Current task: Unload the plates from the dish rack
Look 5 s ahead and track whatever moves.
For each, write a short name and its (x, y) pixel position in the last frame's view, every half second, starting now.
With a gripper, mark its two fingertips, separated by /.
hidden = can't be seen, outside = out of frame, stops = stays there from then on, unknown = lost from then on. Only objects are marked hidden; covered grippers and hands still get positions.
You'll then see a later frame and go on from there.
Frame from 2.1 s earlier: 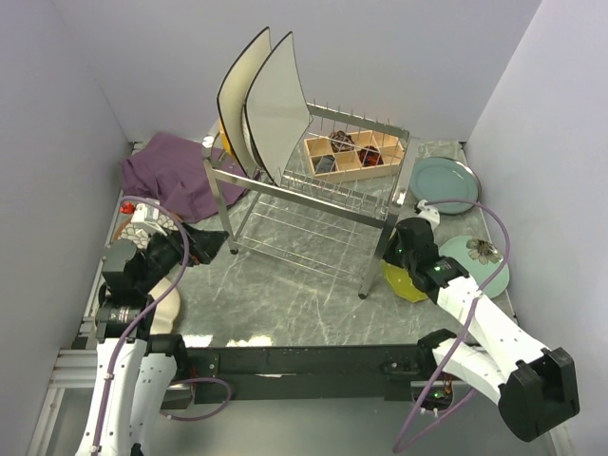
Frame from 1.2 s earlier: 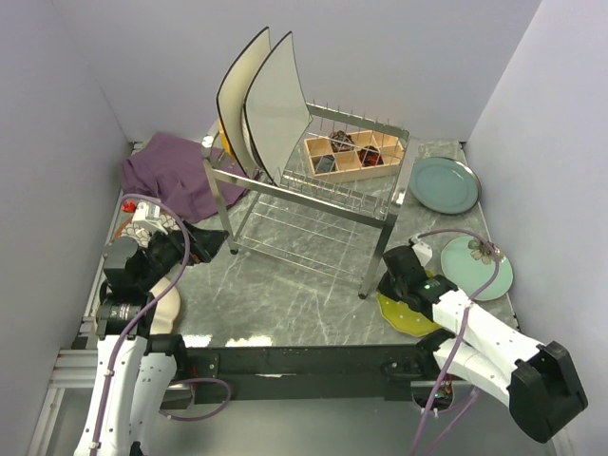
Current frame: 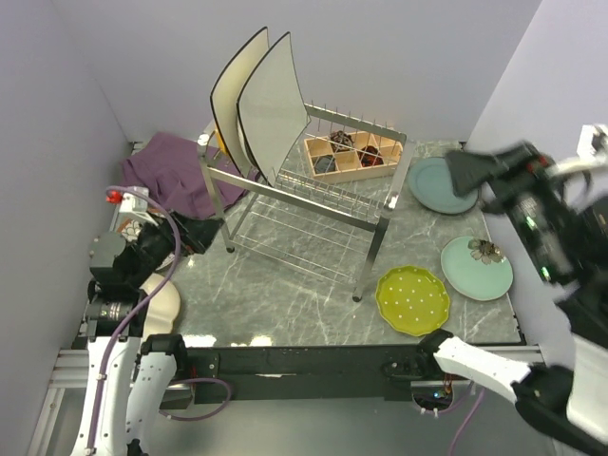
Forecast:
cream square plate with black rim: (273, 109) (273, 109) (273, 109) (273, 109) (273, 109) (273, 109) (273, 109) (274, 109) (278, 109) (286, 108) (288, 108)
robot's left gripper: (198, 217)/(221, 217) (166, 175)/(192, 177) (164, 136)/(190, 141) (181, 124)/(210, 131) (235, 146)/(266, 157) (231, 140)/(266, 143) (237, 125)/(268, 126) (242, 116)/(267, 117) (256, 110)/(281, 113) (265, 108)/(282, 110) (272, 114)/(287, 117)
robot's right gripper: (439, 144)/(474, 156) (327, 171)/(363, 160) (342, 174)/(375, 164) (346, 173)/(380, 163) (355, 173)/(390, 162) (362, 175)/(398, 164) (372, 174)/(407, 164) stops

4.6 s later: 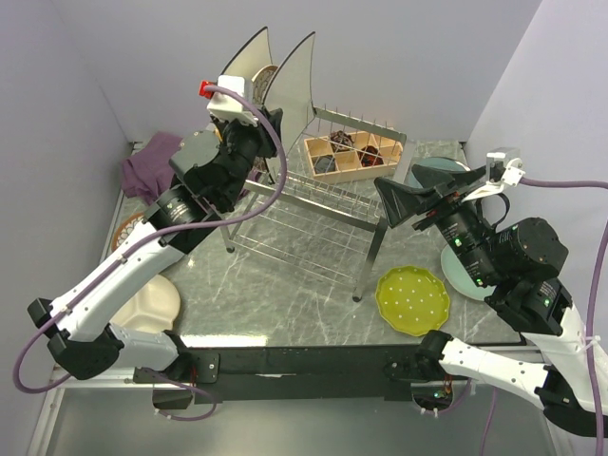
cream square plate with black rim: (288, 108) (289, 108) (289, 108) (288, 107) (284, 105) (279, 103) (279, 102) (283, 103) (288, 104) (261, 172) (251, 248)
robot's left gripper: (266, 107)/(282, 109) (273, 117)/(289, 120) (274, 120)/(277, 121) (273, 119)/(277, 120) (271, 119)/(275, 120) (266, 118)/(270, 118) (261, 115)/(266, 116) (261, 107)/(266, 108) (271, 116)/(275, 117) (213, 174)/(216, 175) (231, 252)/(234, 252)
robot's right gripper: (372, 174)/(407, 164) (372, 174)/(407, 164) (373, 174)/(407, 164) (373, 175)/(408, 164) (373, 174)/(408, 164) (368, 174)/(404, 163) (364, 174)/(400, 163) (363, 174)/(398, 163) (362, 175)/(397, 164) (389, 191)/(417, 172) (368, 233)/(390, 209)

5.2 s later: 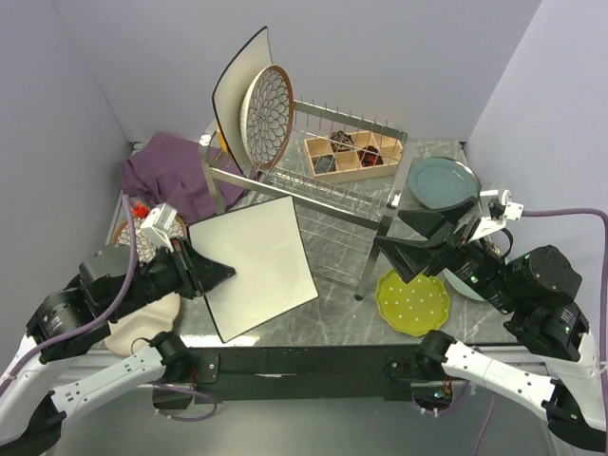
cream square plate with black rim: (255, 267) (270, 296) (275, 311) (272, 308) (269, 306) stops
robot's left gripper: (232, 267)/(234, 267) (248, 290)/(250, 290) (256, 309)/(259, 308) (253, 302)/(256, 301) (245, 305)/(253, 302) (238, 306)/(248, 300) (227, 299)/(240, 292) (220, 286)/(233, 278) (200, 237)/(227, 225) (184, 233)/(212, 225) (186, 235)/(214, 229)
robot's right gripper: (371, 232)/(393, 209) (363, 237)/(387, 216) (372, 244)/(395, 222) (377, 244)/(400, 221) (378, 244)/(401, 222) (384, 246)/(407, 223) (388, 248)/(410, 225) (387, 247)/(409, 225) (332, 291)/(354, 286) (298, 335)/(326, 330) (289, 331)/(310, 333)

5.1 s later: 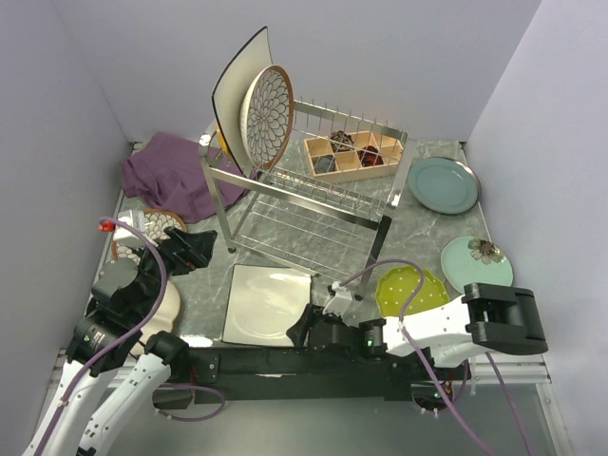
cream square plate with black rim: (267, 306) (256, 302) (252, 302) (247, 301) stops
robot's left gripper: (185, 235)/(214, 229) (186, 235)/(214, 229) (187, 235)/(215, 229) (187, 235)/(216, 229) (188, 233)/(218, 226) (172, 159)/(198, 159) (187, 129)/(215, 131) (219, 127)/(257, 134) (284, 133)/(330, 145) (235, 102)/(275, 104) (246, 111)/(266, 111)
robot's right gripper: (288, 331)/(307, 334) (276, 337)/(287, 338) (268, 341)/(271, 341) (267, 338)/(274, 338) (267, 334)/(289, 332) (273, 300)/(300, 284) (285, 300)/(310, 276) (287, 292)/(314, 268) (303, 293)/(328, 271) (302, 298)/(326, 275) (299, 303)/(321, 278)

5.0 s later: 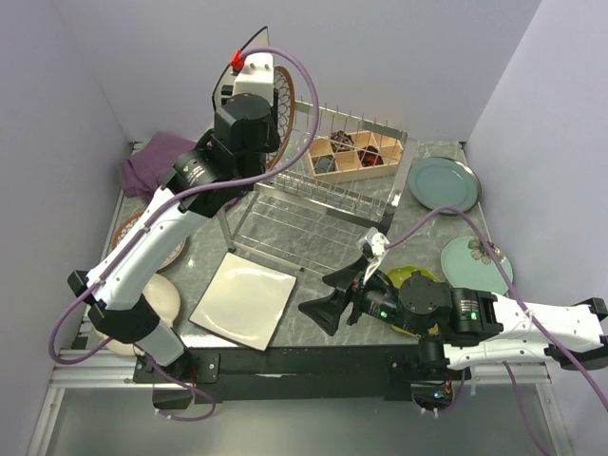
petal-patterned plate with brown rim: (271, 117) (274, 117) (278, 117) hidden hidden hidden (308, 124) (315, 128) (265, 121) (162, 122) (154, 135)
robot's left gripper: (246, 111)/(266, 111) (249, 112)/(258, 112) (251, 111)/(257, 112) (256, 109)/(262, 110) (257, 106)/(263, 107) (251, 104)/(258, 105) (274, 102)/(279, 102) (283, 106)/(287, 107) (223, 102)/(227, 102) (106, 121)/(110, 119) (109, 138)/(113, 136)

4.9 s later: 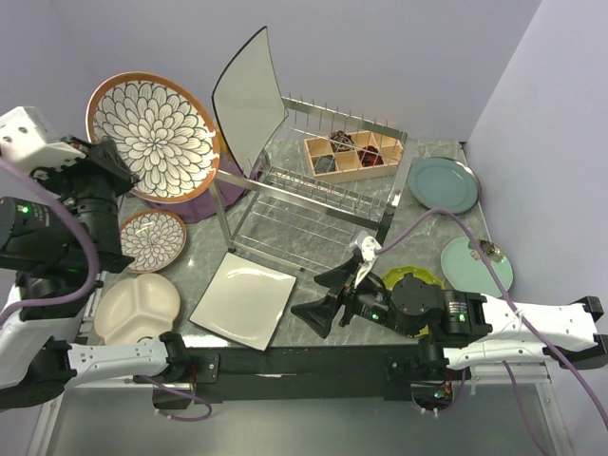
petal-patterned plate with brown rim: (154, 137) (156, 122) (147, 97) (138, 62) (130, 121) (129, 171) (141, 203) (147, 224) (147, 231) (148, 235) (148, 237)
robot's left gripper: (107, 139)/(111, 137) (108, 125)/(112, 123) (100, 103)/(104, 100) (95, 64)/(98, 62) (98, 149)/(99, 146) (105, 190)/(105, 188) (115, 223)/(116, 221) (122, 242)/(123, 239) (124, 251)/(124, 249) (129, 258)/(129, 255) (120, 257)/(122, 235)
robot's right gripper: (291, 306)/(313, 278) (297, 305)/(317, 278) (298, 306)/(318, 279) (300, 309)/(320, 282) (302, 308)/(322, 281) (306, 308)/(325, 281) (311, 308)/(329, 280) (311, 308)/(329, 280) (313, 308)/(331, 281) stops

